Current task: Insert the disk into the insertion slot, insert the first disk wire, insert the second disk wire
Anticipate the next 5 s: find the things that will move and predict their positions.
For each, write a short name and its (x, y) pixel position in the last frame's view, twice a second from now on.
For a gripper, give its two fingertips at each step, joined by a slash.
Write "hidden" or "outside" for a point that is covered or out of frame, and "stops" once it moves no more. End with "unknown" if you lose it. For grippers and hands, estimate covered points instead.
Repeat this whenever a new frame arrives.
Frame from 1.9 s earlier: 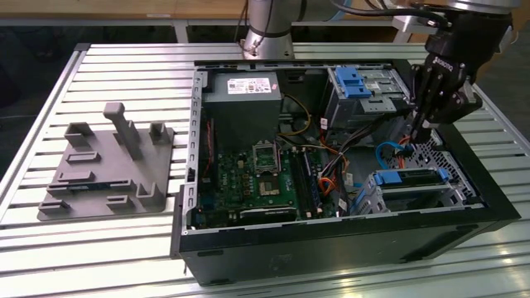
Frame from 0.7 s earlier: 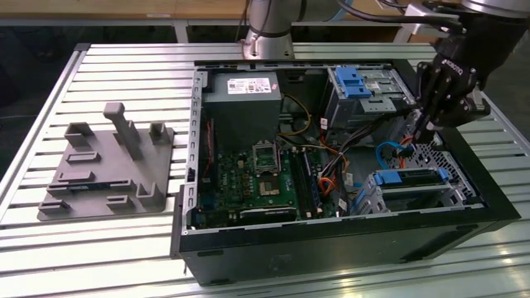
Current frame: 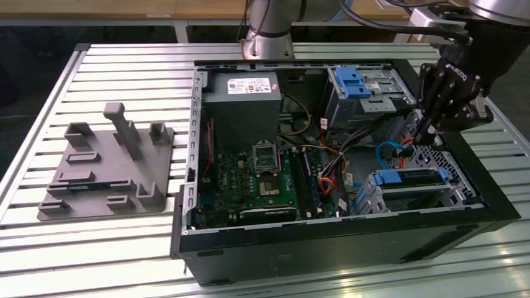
gripper: (419, 140)/(421, 143) (422, 145)/(424, 149) (424, 150)/(426, 153) stops

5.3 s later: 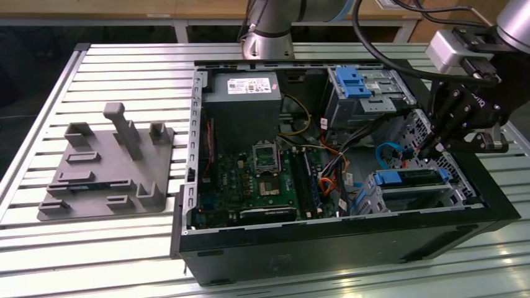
gripper: (425, 153)/(427, 157) (426, 153)/(428, 157) (427, 154)/(429, 158) (427, 156)/(429, 160) (427, 158)/(430, 162) (427, 160)/(429, 164) (427, 161)/(429, 165) stops

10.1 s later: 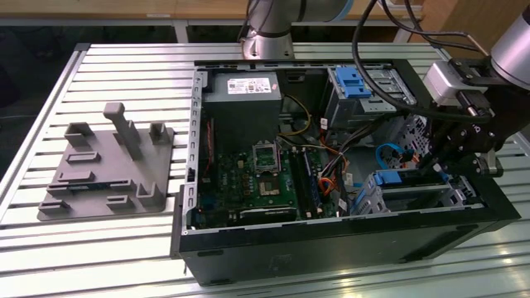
gripper: (423, 172)/(425, 176) (422, 167)/(427, 179) (427, 156)/(435, 172) (430, 151)/(439, 167) (431, 151)/(439, 167) (431, 151)/(439, 167) (430, 151)/(439, 166) (426, 144)/(434, 159) (425, 146)/(434, 160) stops

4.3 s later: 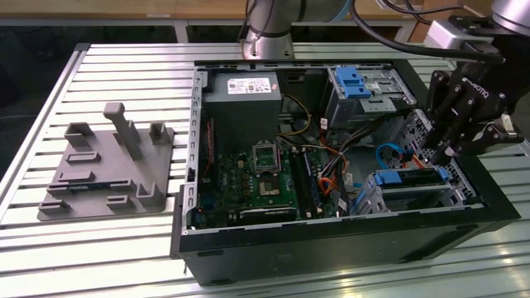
gripper: (427, 150)/(437, 164) (426, 149)/(436, 163) (419, 148)/(429, 162) (410, 146)/(419, 159) (411, 147)/(421, 161) (410, 148)/(421, 162) (404, 150)/(415, 163) stops

